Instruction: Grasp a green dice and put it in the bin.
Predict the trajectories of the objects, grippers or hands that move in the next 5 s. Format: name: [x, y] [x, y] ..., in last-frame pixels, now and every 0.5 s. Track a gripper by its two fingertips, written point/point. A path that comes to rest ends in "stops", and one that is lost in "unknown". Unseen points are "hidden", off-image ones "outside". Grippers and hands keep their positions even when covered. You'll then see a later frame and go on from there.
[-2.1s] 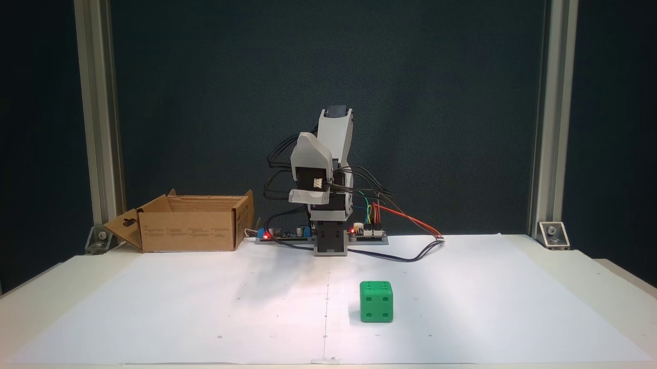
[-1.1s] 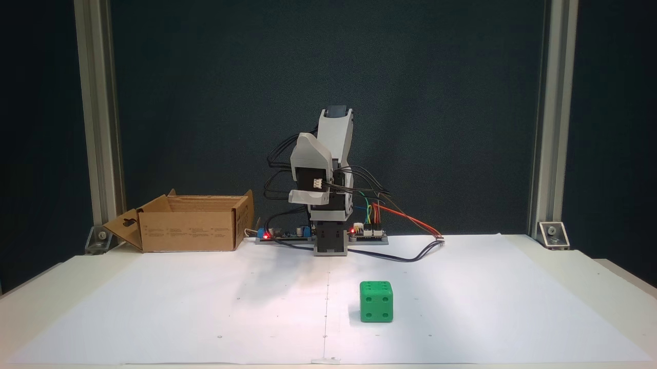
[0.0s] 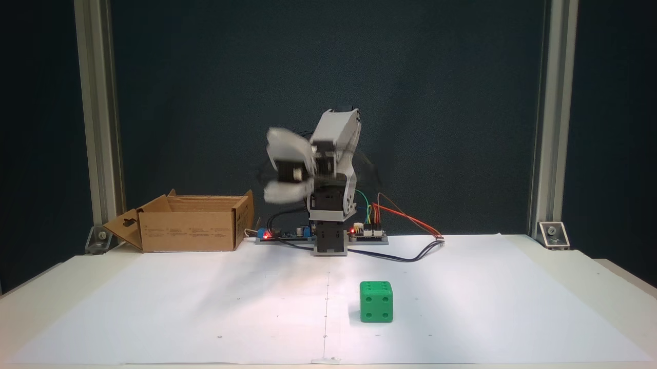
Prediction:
gripper: [287, 106]/[280, 149] [292, 107]/[293, 155] [309, 151]/[319, 179] [329, 164]/[341, 183] [372, 187]/[376, 202] [388, 236]/[389, 241] [399, 257]/[398, 260] [398, 297]/[397, 294] [398, 317]/[396, 310] [390, 324]/[391, 317] [391, 328]/[391, 321]

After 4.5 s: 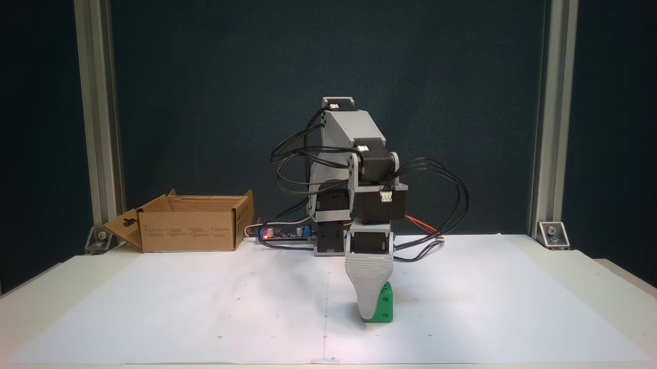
green dice: [377, 301] [377, 301] [374, 298] [332, 193] [277, 176] [218, 180] [189, 205] hidden hidden hidden hidden
gripper: [390, 324]/[391, 317] [391, 328]/[391, 321] [389, 329]/[390, 325] [343, 182]/[350, 193] [187, 178]/[206, 187] [171, 162]/[186, 169] [159, 189]/[173, 195] [137, 164]/[162, 177] [172, 111]/[198, 144] [300, 165]/[306, 195] [313, 69]/[312, 120]

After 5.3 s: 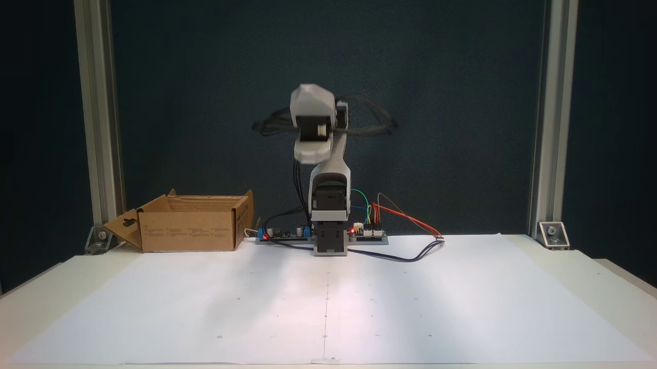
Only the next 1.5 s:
gripper: [314, 47]/[312, 97] [317, 73]/[314, 118] [322, 99]/[320, 137] [323, 115]/[321, 154]

